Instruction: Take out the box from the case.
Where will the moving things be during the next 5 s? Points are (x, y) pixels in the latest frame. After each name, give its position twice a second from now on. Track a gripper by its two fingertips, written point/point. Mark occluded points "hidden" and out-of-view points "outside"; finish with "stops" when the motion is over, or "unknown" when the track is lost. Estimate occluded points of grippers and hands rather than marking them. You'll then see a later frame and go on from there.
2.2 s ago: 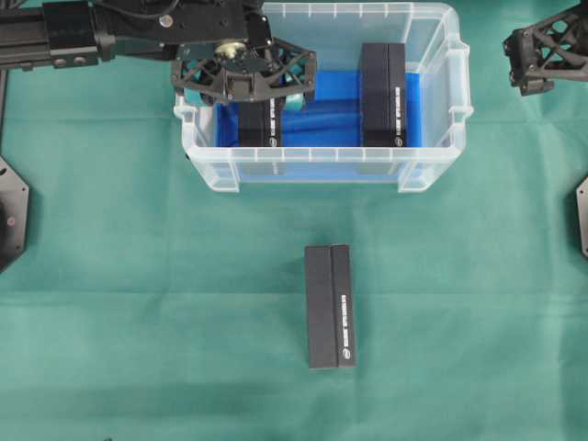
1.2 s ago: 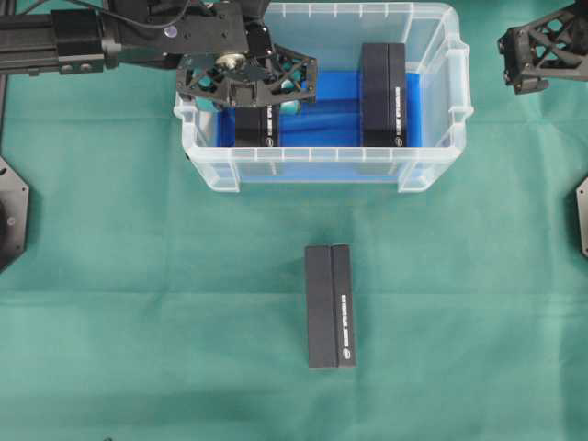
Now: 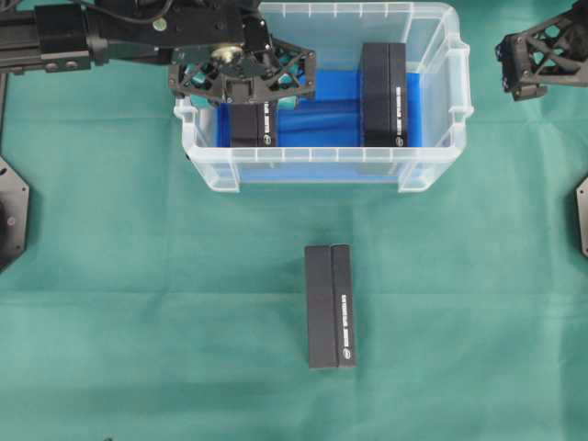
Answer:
black camera box: (254, 96) (251, 88) (243, 81) (235, 74) (231, 70) (231, 70) (232, 93) (229, 169) (215, 263) (212, 276) (209, 289)
left gripper: (226, 99)/(280, 101) (219, 74)/(281, 75) (208, 60)/(275, 61) (197, 47)/(268, 47) (191, 39)/(265, 39) (191, 39)/(265, 39) (193, 67)/(267, 68) (190, 157)/(265, 160) (178, 257)/(253, 260) (175, 270)/(250, 272) (172, 283)/(246, 285)

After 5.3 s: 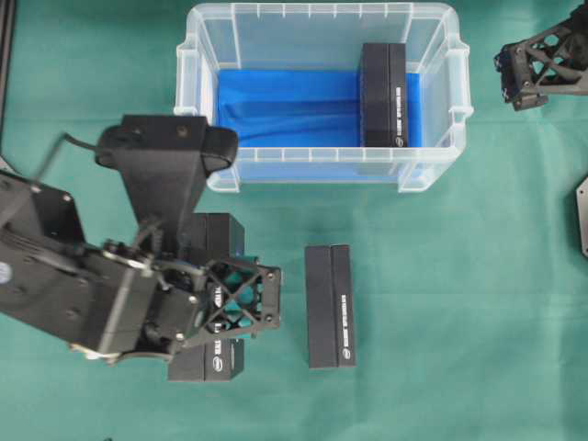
black camera box: (207, 297) (207, 296) (217, 296) (224, 297) stops
left gripper: (171, 290)/(244, 293) (179, 293)/(238, 296) (190, 294)/(244, 296) (190, 296)/(257, 297) (186, 296)/(261, 298) (183, 295)/(264, 298) (169, 292)/(254, 295) (153, 288)/(241, 291) (48, 298)/(127, 303) (24, 265)/(98, 269) (29, 165)/(103, 170)

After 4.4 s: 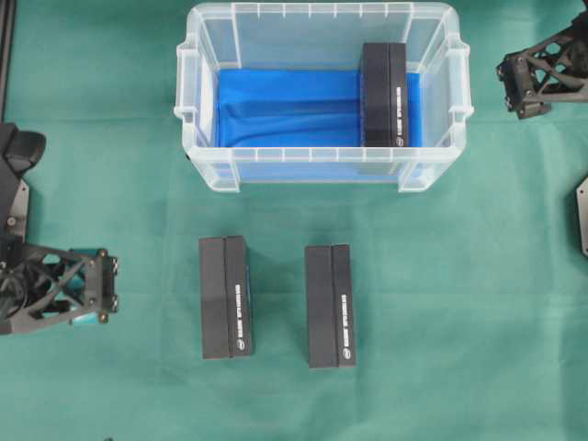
left gripper: (22, 284)/(96, 288) (31, 184)/(107, 189) (17, 84)/(88, 91) (16, 72)/(87, 79) (15, 60)/(86, 67) stops
right gripper: (516, 95)/(582, 85) (516, 95)/(582, 85) (516, 92)/(582, 83) (517, 90)/(583, 81) (517, 88)/(583, 79) (447, 76)/(519, 68) (376, 63)/(455, 57) (351, 71)/(432, 66) stops

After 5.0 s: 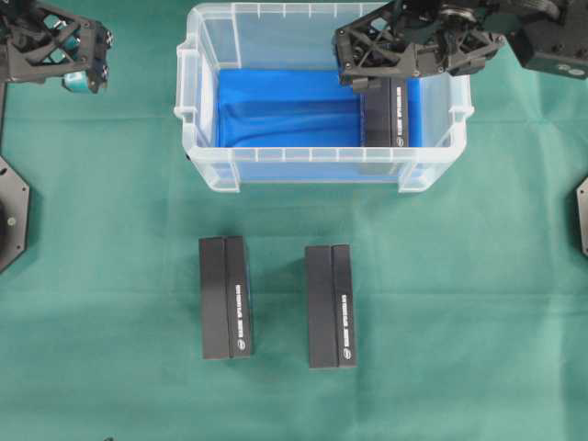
black camera box: (383, 99) (383, 99) (383, 99) (383, 99) (383, 99) (384, 99) (384, 98) (381, 96) (389, 93) (406, 77) (416, 67)
right gripper: (351, 72)/(432, 66) (349, 78)/(429, 73) (347, 85)/(426, 81) (345, 92)/(423, 88) (344, 98)/(421, 94) (350, 97)/(417, 94) (356, 94)/(413, 91) (352, 91)/(409, 89) (360, 80)/(419, 78) (375, 54)/(438, 52) (383, 39)/(449, 36)

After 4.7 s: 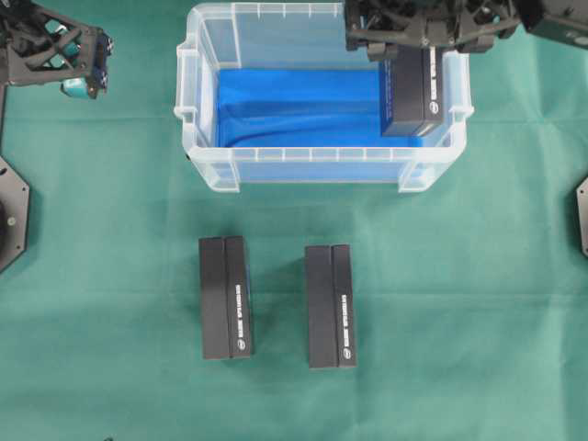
black camera box: (413, 70) (418, 65) (422, 60) (422, 59) (423, 63) (425, 110) (431, 200) (433, 253) (432, 276) (424, 298) (415, 308)
right gripper: (380, 43)/(445, 40) (385, 36)/(452, 33) (388, 31)/(456, 28) (388, 32)/(456, 29) (388, 37)/(457, 34) (389, 93)/(460, 90) (392, 196)/(467, 193) (393, 256)/(469, 252) (393, 280)/(466, 276) (390, 299)/(456, 297) (387, 306)/(445, 304)

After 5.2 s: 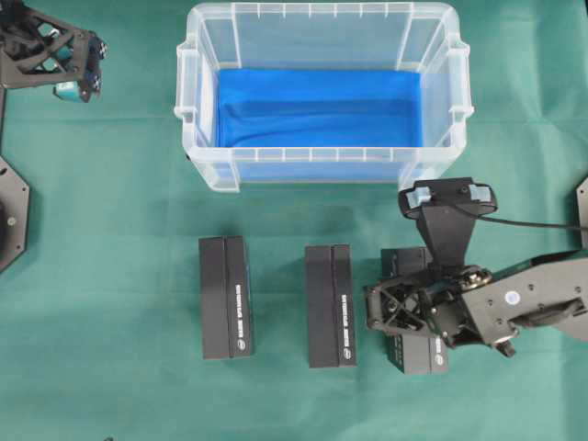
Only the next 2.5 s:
right gripper: (386, 308)/(444, 306) (388, 306)/(449, 304) (388, 295)/(461, 293) (390, 284)/(472, 282) (391, 278)/(478, 276) (451, 271)/(534, 269)

